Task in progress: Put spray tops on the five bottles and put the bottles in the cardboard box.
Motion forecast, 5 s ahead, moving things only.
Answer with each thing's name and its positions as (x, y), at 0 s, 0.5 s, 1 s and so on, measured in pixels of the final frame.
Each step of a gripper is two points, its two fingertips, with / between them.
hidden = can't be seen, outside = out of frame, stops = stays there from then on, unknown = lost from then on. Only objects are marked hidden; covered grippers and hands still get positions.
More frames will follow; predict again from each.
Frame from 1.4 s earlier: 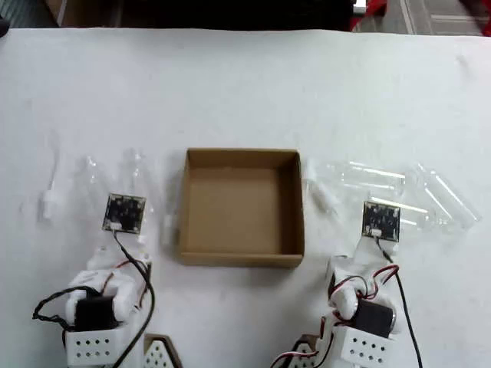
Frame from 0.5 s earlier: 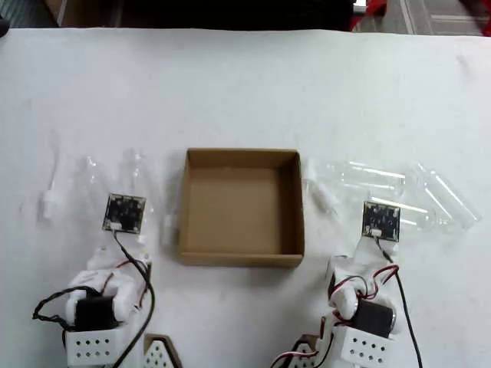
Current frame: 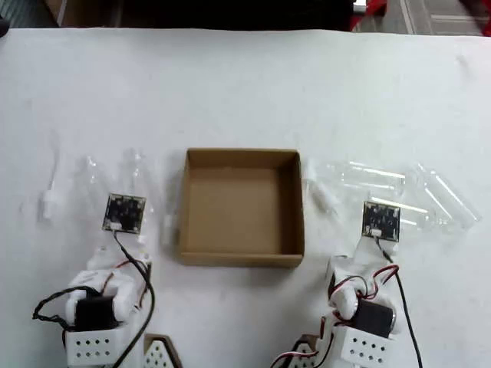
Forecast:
right gripper: (348, 259)/(357, 261) (336, 252)/(345, 254) (324, 245)/(333, 247) (316, 235)/(325, 236) (325, 211)/(333, 211) (334, 187)/(341, 187) (331, 197)/(339, 195) (324, 208)/(333, 204) (312, 206)/(327, 200) (294, 197)/(314, 190) (292, 194)/(311, 188)

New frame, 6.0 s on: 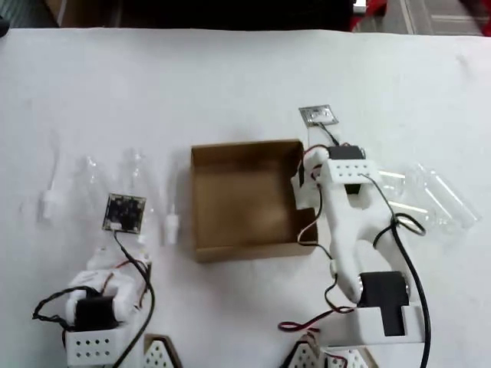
left gripper: (125, 256)/(135, 258) (125, 256)/(135, 258) (125, 256)/(135, 258) (125, 256)/(135, 257) (123, 254)/(134, 256) (79, 249)/(89, 247) (35, 243)/(43, 239) (17, 227)/(25, 221) (103, 163)/(118, 164) (147, 157)/(166, 159) (161, 165)/(180, 169)
right gripper: (306, 194)/(314, 192) (304, 197)/(311, 194) (303, 199)/(311, 195) (303, 199)/(319, 193) (313, 200)/(332, 195) (326, 192)/(343, 189) (339, 184)/(354, 183) (349, 178)/(362, 179) (351, 177)/(359, 178) (351, 177)/(357, 178) (370, 164)/(377, 164)

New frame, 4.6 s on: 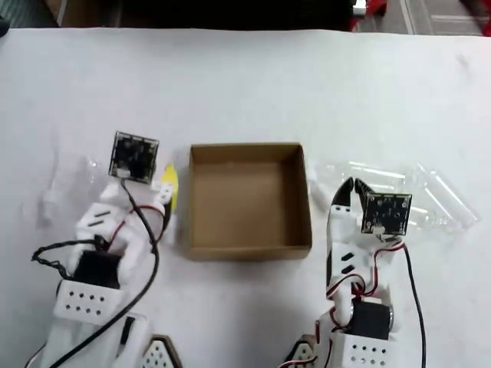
clear plastic bottle: (365, 178) (365, 178) (365, 178) (365, 178) (365, 178) (365, 178) (365, 178) (367, 178) (372, 173) (387, 136) hidden
left gripper: (152, 161)/(170, 164) (163, 166)/(183, 170) (159, 164)/(177, 167) (157, 161)/(175, 164) stops
right gripper: (351, 177)/(357, 178) (374, 160)/(381, 161) (356, 182)/(371, 173) (365, 170)/(384, 155) (366, 178)/(374, 152) (351, 182)/(355, 154) (331, 184)/(335, 157) (330, 179)/(333, 163) (335, 169)/(337, 155) (365, 115)/(375, 106) (366, 120)/(379, 112)

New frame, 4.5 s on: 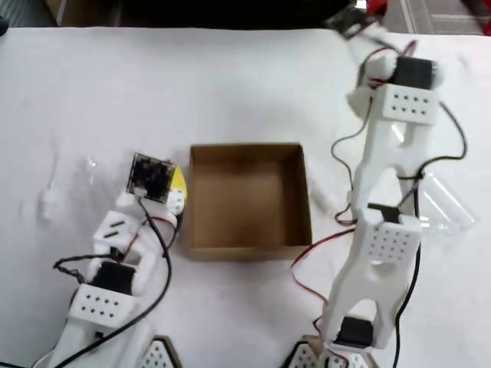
clear plastic bottle: (387, 136) hidden hidden hidden (350, 138) (342, 140) (345, 144) (346, 146) stops
right gripper: (365, 115)/(375, 106) (366, 120)/(379, 112) (367, 124)/(384, 118) (356, 114)/(374, 110) (342, 100)/(361, 100) (335, 106)/(352, 106) (344, 109)/(360, 110) (347, 112)/(363, 114) (350, 115)/(366, 117) (352, 118)/(369, 120) (352, 120)/(374, 121)

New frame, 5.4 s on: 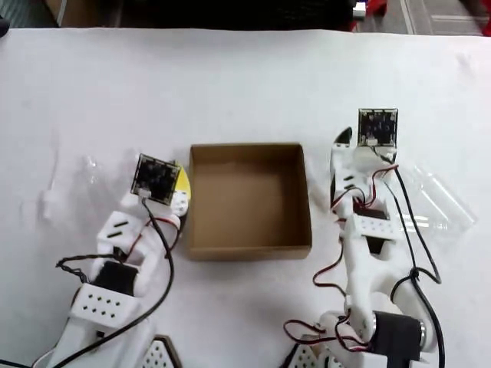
clear plastic bottle: (348, 149) (348, 149) (348, 149) (349, 149) (358, 143) (324, 143) (296, 145) (291, 155) (285, 166) stops
left gripper: (157, 159)/(177, 161) (157, 159)/(177, 161) (157, 159)/(177, 161) (157, 159)/(177, 161) (157, 157)/(176, 159) (148, 155)/(167, 157) (141, 154)/(160, 156) stops
right gripper: (351, 127)/(374, 129) (352, 129)/(375, 131) (352, 127)/(372, 129) (353, 126)/(363, 127) (363, 117)/(372, 118) (324, 104)/(334, 104) (292, 96)/(302, 95) (285, 107)/(294, 107) (278, 119)/(287, 119) stops

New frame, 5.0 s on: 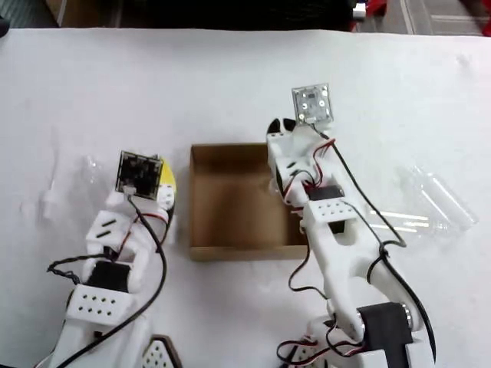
right gripper: (277, 118)/(285, 118) (278, 120)/(303, 117) (279, 120)/(308, 117) (334, 102)/(370, 107) (376, 126)/(413, 132) (377, 178)/(409, 172) (347, 200)/(374, 185) (328, 195)/(351, 178) (318, 194)/(340, 178) (315, 197)/(336, 182) (317, 197)/(333, 184)

